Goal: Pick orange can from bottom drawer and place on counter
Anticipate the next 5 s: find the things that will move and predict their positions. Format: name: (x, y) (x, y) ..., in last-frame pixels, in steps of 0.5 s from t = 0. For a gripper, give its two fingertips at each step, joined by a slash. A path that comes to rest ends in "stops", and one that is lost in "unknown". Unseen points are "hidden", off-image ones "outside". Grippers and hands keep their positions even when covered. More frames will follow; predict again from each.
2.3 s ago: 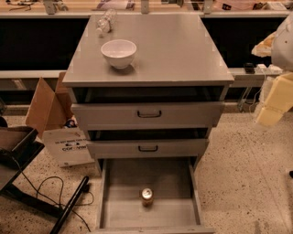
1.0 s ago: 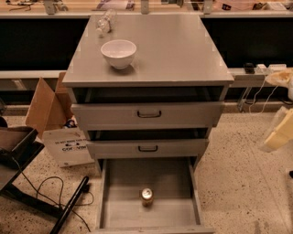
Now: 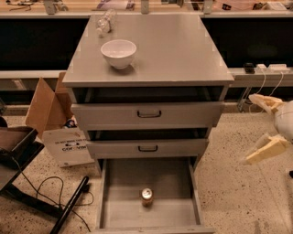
robot gripper with yellow fingers: (250, 97)/(242, 163) (238, 107)/(230, 169) (218, 130)/(208, 185) (202, 150)/(191, 200) (192, 160)/(181, 206) (185, 163)/(174, 207) (171, 167)/(161, 207) (158, 171)/(148, 206) (149, 175)/(141, 205) (141, 180)/(135, 205) (136, 184)/(133, 202)

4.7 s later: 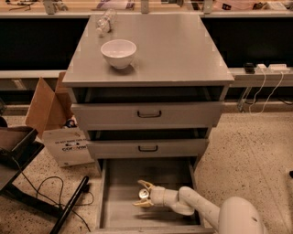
orange can: (144, 198) (143, 198) (143, 199) (145, 199) (160, 197) (175, 194) (184, 186) (191, 165) (197, 143) (204, 115) (211, 75)
robot gripper with yellow fingers: (138, 181)/(133, 204) (136, 186)/(133, 201) (136, 188)/(134, 200) (138, 188)/(136, 200) (153, 184)/(149, 196) (168, 178)/(163, 191) (176, 170)/(172, 183) (183, 145)/(176, 158) (189, 120)/(180, 133) (197, 89)/(186, 102) (207, 47)/(193, 58)

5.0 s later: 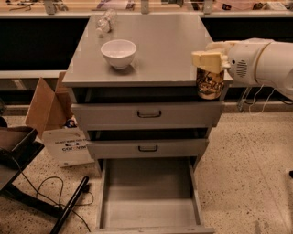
orange can: (211, 75) (210, 70) (209, 54) (193, 47) (184, 36) (191, 18) (189, 24) (186, 36) (185, 39) stops
robot gripper with yellow fingers: (207, 47)/(193, 58) (206, 43)/(193, 53) (205, 30)/(193, 38) (190, 25)/(179, 30) (182, 16)/(173, 19) (190, 4)/(182, 5) (187, 3)/(179, 5) (185, 16)/(178, 19) (184, 20)/(176, 23) (182, 20)/(174, 24) (180, 19)/(172, 25)

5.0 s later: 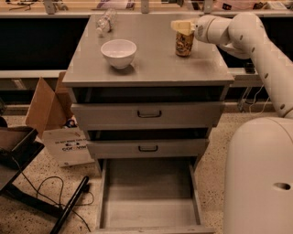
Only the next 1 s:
robot gripper with yellow fingers: (180, 19)/(172, 25) (179, 14)/(167, 22) (185, 0)/(172, 7)

